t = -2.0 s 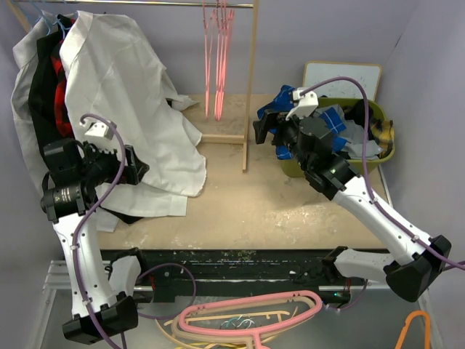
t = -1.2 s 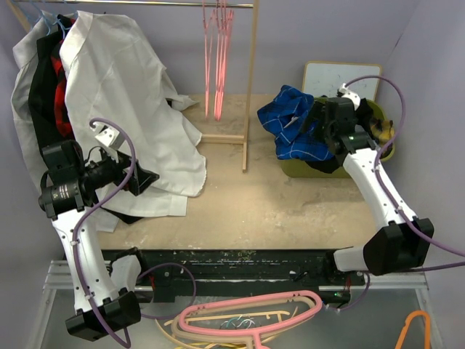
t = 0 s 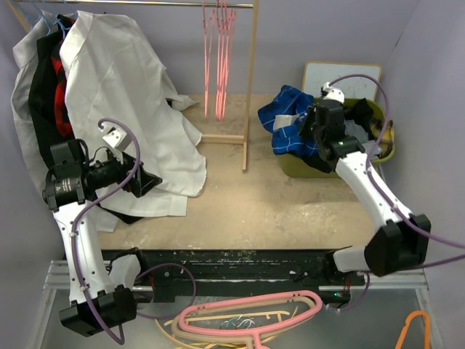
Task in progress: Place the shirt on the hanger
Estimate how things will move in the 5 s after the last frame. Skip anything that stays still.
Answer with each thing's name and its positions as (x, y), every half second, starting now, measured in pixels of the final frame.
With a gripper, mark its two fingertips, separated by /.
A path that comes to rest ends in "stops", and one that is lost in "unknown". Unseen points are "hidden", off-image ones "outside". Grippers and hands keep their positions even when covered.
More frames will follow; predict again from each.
blue plaid shirt: (295, 124) (289, 124) (259, 167) (231, 190) (222, 204) (219, 207) (218, 207) (219, 208) (219, 207) (219, 205) (232, 203)
robot's left gripper: (144, 163)/(161, 178) (155, 163)/(166, 183) (157, 152)/(166, 177) (151, 141)/(164, 173) (175, 162)/(181, 179) (183, 168)/(184, 173) (180, 157)/(180, 157) (179, 161)/(179, 161) (184, 164)/(184, 164) (184, 161)/(184, 161) (187, 171)/(196, 188)
robot's right gripper: (301, 125)/(301, 125) (287, 117)/(287, 117) (235, 163)/(235, 163) (212, 142)/(212, 142) (206, 145)/(206, 144) (206, 147)/(206, 147) (217, 167)/(220, 148) (230, 158)/(247, 137) (211, 182)/(224, 161) (218, 161)/(218, 161) (262, 144)/(262, 144)

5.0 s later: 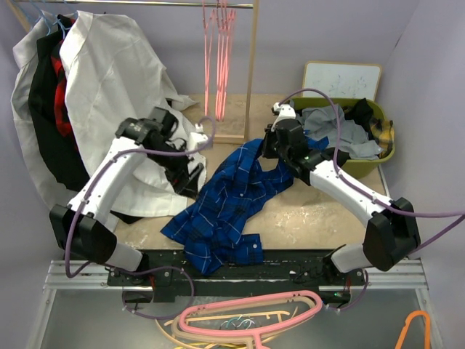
blue plaid shirt: (232, 203) (232, 203) (229, 196) (222, 181) (206, 171) (198, 196) (201, 193) stops
robot's left gripper: (190, 180)/(198, 198) (203, 195)/(210, 215) (207, 201)/(207, 201) (168, 146)/(168, 146) (156, 133)/(156, 133) (169, 160)/(169, 160) (160, 124)/(180, 138) (150, 143)/(173, 154) stops
robot's right gripper: (261, 145)/(261, 145) (261, 147)/(261, 147) (260, 147)/(260, 147) (256, 127)/(256, 127) (240, 133)/(240, 133) (231, 184)/(231, 184) (229, 150)/(250, 149) (263, 80)/(277, 78) (234, 73)/(247, 72) (230, 67)/(244, 66) (225, 69)/(239, 68)

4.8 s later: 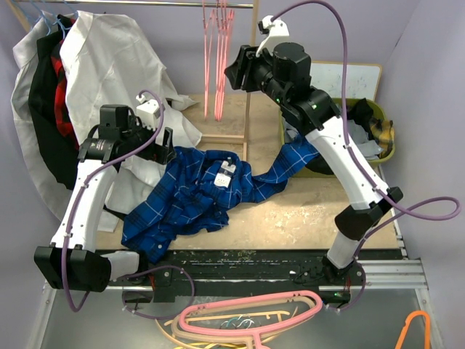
pink plastic hanger: (225, 58) (225, 58) (228, 59) (238, 61) (263, 94) (280, 151) (259, 182) (239, 182) (221, 174) (209, 171) (204, 171)
pink plastic hanger: (221, 58) (221, 58) (216, 58) (219, 57) (229, 55) (231, 58) (225, 58) (220, 58) (220, 58) (218, 56) (219, 52)
pink plastic hanger: (208, 57) (208, 57) (205, 57) (207, 54) (209, 54) (209, 56) (204, 57) (192, 57) (186, 56) (188, 51) (198, 49)
robot's left gripper: (152, 145)/(175, 154) (152, 145)/(175, 154) (156, 148)/(178, 158) (170, 163)/(192, 174) (182, 165)/(204, 176) (191, 165)/(204, 171) (197, 160)/(197, 160) (194, 159)/(194, 159) (192, 158)/(192, 158) (179, 150)/(198, 164) (150, 141)/(170, 161)
robot's right gripper: (226, 69)/(241, 68) (225, 71)/(238, 70) (223, 75)/(234, 73) (237, 69)/(237, 69) (267, 114)/(267, 114) (300, 174)/(300, 174) (272, 208)/(272, 208) (253, 198)/(253, 198) (232, 189)/(232, 189) (219, 186)/(219, 186) (216, 188)/(216, 188)

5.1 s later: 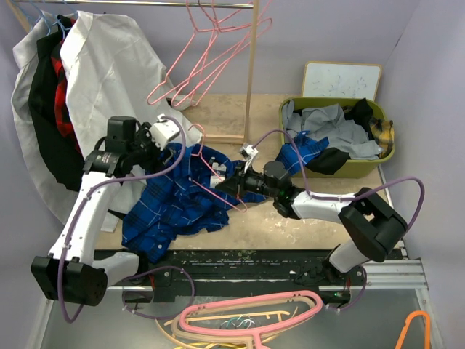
pink plastic hanger: (203, 171) (206, 167) (206, 167) (206, 167) (206, 167) (204, 166) (193, 162) (193, 165) (198, 175) stops
pink plastic hanger: (220, 51) (220, 53) (221, 57) (229, 58) (225, 56) (226, 56) (226, 58) (224, 58) (226, 58) (223, 57) (222, 57)
pink plastic hanger: (201, 49) (196, 51) (187, 55) (193, 56) (203, 53) (207, 53) (201, 54) (206, 55) stops
robot's left gripper: (151, 147)/(165, 162) (154, 141)/(154, 141) (138, 116)/(162, 133) (168, 143)/(187, 157) (180, 147)/(190, 154) (182, 151)/(182, 151) (182, 156)/(182, 156) (175, 156)/(187, 177) (180, 150)/(181, 163) (182, 148)/(181, 165) (184, 145)/(183, 163)
robot's right gripper: (216, 186)/(216, 186) (219, 185)/(219, 185) (218, 183)/(218, 183) (218, 182)/(218, 182) (218, 182)/(218, 182) (216, 180)/(216, 180) (205, 172)/(205, 172) (205, 176)/(205, 176) (214, 186)/(214, 186) stops

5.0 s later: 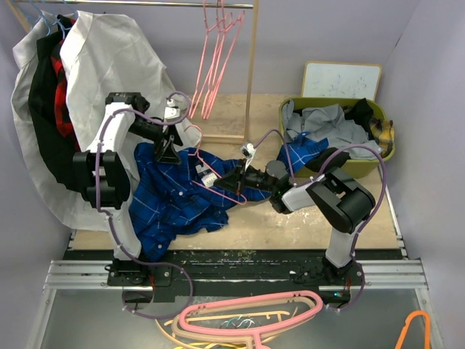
blue plaid shirt: (193, 191) (191, 191) (189, 191) (184, 192) (185, 190) (182, 190) (182, 190) (180, 192) (180, 190) (179, 189) (178, 186)
pink plastic hanger: (198, 172) (198, 168) (196, 164) (192, 161) (185, 157) (185, 156) (185, 158) (181, 162) (177, 158) (176, 156) (173, 150)
robot's left gripper: (184, 146)/(183, 163) (192, 162)/(192, 163) (190, 150)/(190, 151) (185, 152)/(185, 153) (178, 151)/(178, 152) (179, 150)/(179, 151) (179, 152)/(179, 153) (173, 154)/(174, 155) (167, 144)/(167, 145) (165, 140)/(165, 141) (159, 135)/(160, 136)
robot's right gripper: (213, 182)/(213, 182) (213, 180)/(213, 180) (217, 175)/(224, 160) (245, 187)/(257, 175) (216, 213)/(234, 204) (205, 196)/(219, 191) (221, 180)/(221, 180) (244, 168)/(244, 168) (244, 172)/(244, 172) (252, 166)/(252, 166) (234, 165)/(234, 165)

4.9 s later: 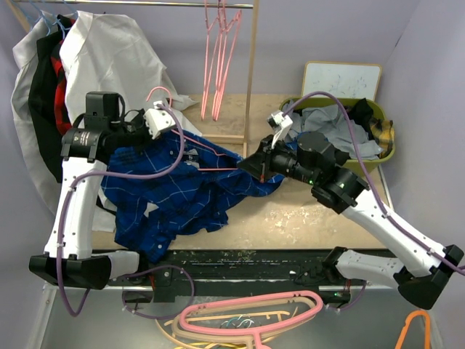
blue plaid shirt: (178, 186) (179, 185) (178, 192) (178, 198) (180, 201) (181, 201) (182, 201) (186, 204) stops
pink plastic hanger: (174, 150) (172, 148) (177, 160) (180, 175) (182, 184) (181, 183) (181, 183) (186, 190) (183, 193) (180, 193) (175, 185)
robot's left gripper: (159, 135)/(160, 136) (167, 136)/(168, 137) (173, 148)/(173, 149) (179, 167)/(179, 168) (179, 171)/(179, 172) (179, 169)/(179, 170) (180, 160)/(180, 175) (158, 148)/(163, 180) (176, 141)/(176, 175) (178, 152)/(178, 153) (180, 135)/(181, 157)
robot's right gripper: (238, 163)/(238, 163) (186, 174)/(186, 174) (209, 181)/(220, 158) (240, 196)/(253, 170) (234, 199)/(234, 199) (226, 198)/(227, 197) (224, 198)/(224, 198) (235, 203)/(235, 203) (231, 203)/(231, 203) (229, 203)/(229, 203) (222, 198)/(222, 198)

